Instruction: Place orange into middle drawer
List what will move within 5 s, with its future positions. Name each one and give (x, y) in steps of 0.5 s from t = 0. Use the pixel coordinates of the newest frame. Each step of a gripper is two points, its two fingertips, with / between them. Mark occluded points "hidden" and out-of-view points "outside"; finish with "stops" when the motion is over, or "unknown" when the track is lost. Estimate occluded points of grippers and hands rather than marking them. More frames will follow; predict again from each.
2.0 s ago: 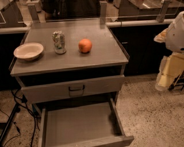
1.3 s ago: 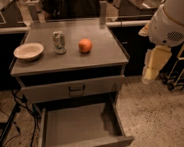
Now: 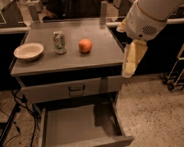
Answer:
robot gripper with yellow fingers: (127, 76)/(118, 30) (113, 69)/(109, 33) (105, 64)/(104, 33) (100, 59)/(100, 31) (95, 53)/(96, 30) (91, 52)/(92, 29) (87, 50)/(89, 29) (85, 50)/(88, 30) (83, 51)/(87, 32) (82, 53)/(87, 35) (82, 52)/(86, 37)

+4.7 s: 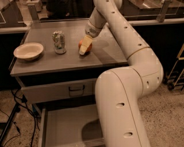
orange: (85, 46) (85, 45) (85, 44) (87, 43) (92, 37) (96, 34) (96, 38) (98, 43) (103, 50) (104, 55) (103, 64)
robot gripper with yellow fingers: (82, 54)/(87, 35) (82, 52)/(86, 39) (82, 51)/(85, 40) (84, 49)/(87, 38) (88, 44)/(91, 33) (91, 42)/(94, 30) (91, 46)/(94, 33) (93, 52)/(96, 38) (97, 58)/(100, 44) (99, 65)/(102, 50) (97, 73)/(101, 59)

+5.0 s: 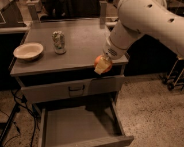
orange: (103, 64) (103, 79) (101, 88) (98, 100) (96, 113) (93, 118) (87, 122) (83, 124) (81, 129) (80, 132) (80, 131)
robot gripper with yellow fingers: (97, 73)/(101, 59) (97, 88)/(101, 74) (96, 96)/(99, 83) (94, 108)/(97, 95) (91, 121)/(95, 108) (88, 126)/(92, 114) (81, 129)/(86, 118) (77, 130)/(82, 121) (76, 134)/(82, 126) (74, 137)/(82, 130) (74, 135)/(82, 130)

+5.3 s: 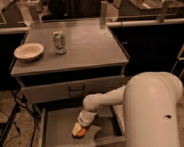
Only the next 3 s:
orange: (80, 130) (79, 131) (80, 133) (80, 135) (80, 135) (79, 136) (76, 138)
robot gripper with yellow fingers: (74, 134)/(82, 129) (73, 134)/(82, 130) (74, 137)/(82, 133) (74, 138)/(83, 134) (74, 138)/(83, 134) (72, 139)/(83, 134) (68, 139)/(85, 132)

